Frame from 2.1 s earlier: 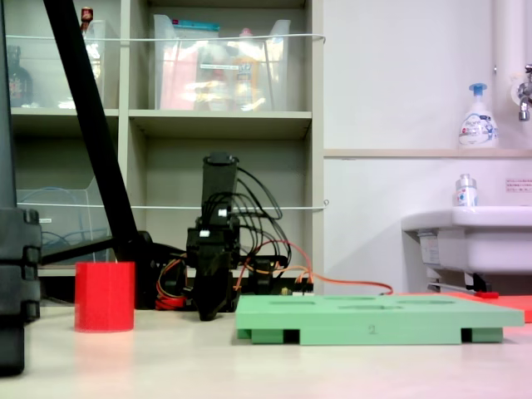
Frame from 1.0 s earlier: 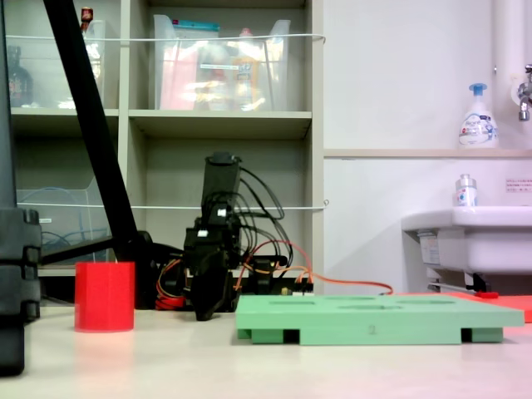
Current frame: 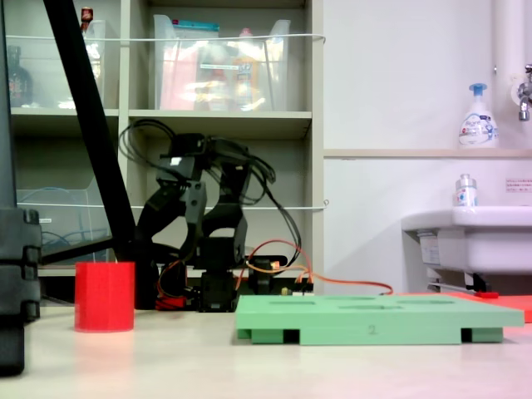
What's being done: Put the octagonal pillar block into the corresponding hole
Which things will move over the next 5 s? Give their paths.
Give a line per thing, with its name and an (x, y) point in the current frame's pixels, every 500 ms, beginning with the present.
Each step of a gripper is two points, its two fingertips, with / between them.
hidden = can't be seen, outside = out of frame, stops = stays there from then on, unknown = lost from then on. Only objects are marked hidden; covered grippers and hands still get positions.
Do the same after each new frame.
red octagonal pillar block: (105, 297) (105, 297) (105, 297) (105, 297) (106, 293) (113, 286) (166, 250) (290, 212) (366, 238) (402, 253) (418, 266)
black robot gripper: (136, 249)/(183, 259) (86, 199)/(168, 246) (59, 225)/(147, 272) (46, 259)/(140, 299) (72, 278)/(141, 293) (80, 270)/(149, 285) (139, 234)/(204, 247) (259, 204)/(324, 206) (332, 232)/(395, 228) (367, 254)/(431, 239) (383, 269)/(447, 251)

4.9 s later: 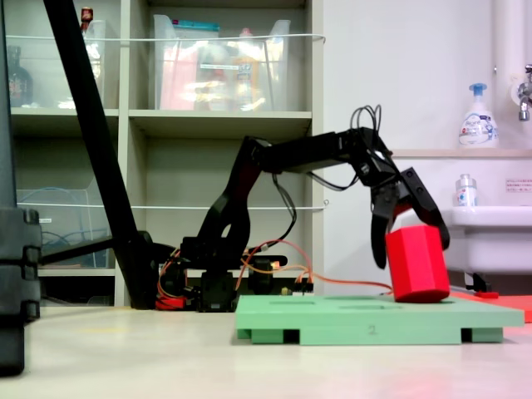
red octagonal pillar block: (417, 264) (423, 273) (423, 273) (423, 272) (422, 270) (421, 269) (421, 271) (424, 293) (426, 297) stops
black robot gripper: (382, 267)/(446, 249) (387, 277)/(451, 260) (387, 277)/(452, 260) (387, 272)/(452, 253) (386, 270)/(451, 252) (385, 267)/(450, 251) (384, 268)/(450, 254) (378, 282)/(456, 275) (361, 245)/(442, 250) (323, 112)/(328, 112) (171, 85)/(175, 83)

